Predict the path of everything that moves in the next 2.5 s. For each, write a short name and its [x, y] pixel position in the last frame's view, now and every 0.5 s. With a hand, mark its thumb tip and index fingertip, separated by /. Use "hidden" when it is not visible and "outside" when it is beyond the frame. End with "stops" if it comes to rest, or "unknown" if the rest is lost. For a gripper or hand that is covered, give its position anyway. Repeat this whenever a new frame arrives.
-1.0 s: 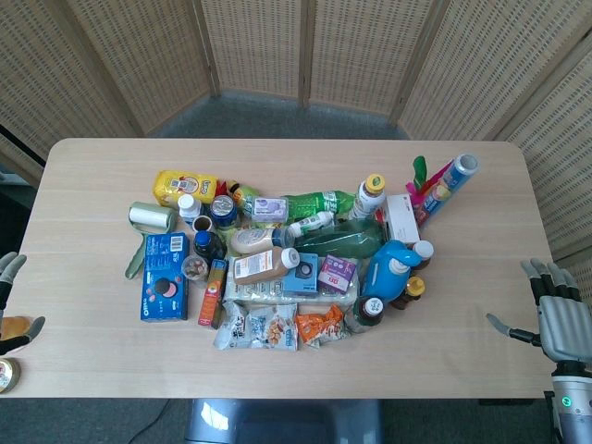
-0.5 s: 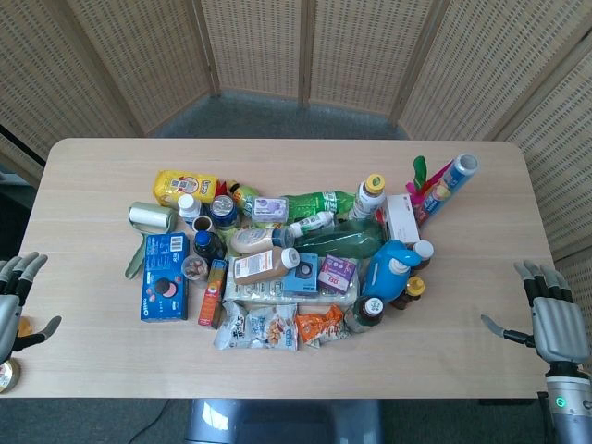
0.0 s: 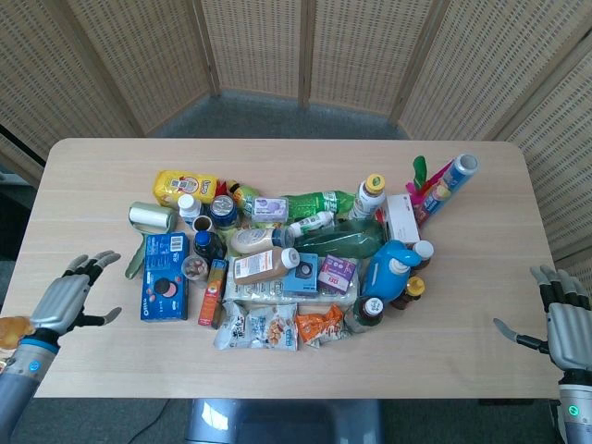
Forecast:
clear plastic bottle: [196, 270] [196, 270] [196, 269] [189, 262] [158, 251] [134, 233]
left robot hand: [120, 309]/[119, 255] [174, 286]/[172, 247] [192, 290]/[193, 249] [187, 274]/[187, 245] [152, 264]/[154, 232] [127, 248]/[129, 213]
right robot hand: [494, 319]/[532, 267] [502, 322]/[542, 270] [509, 323]/[550, 273] [510, 325]/[551, 275] [502, 322]/[541, 272] [497, 322]/[535, 273]

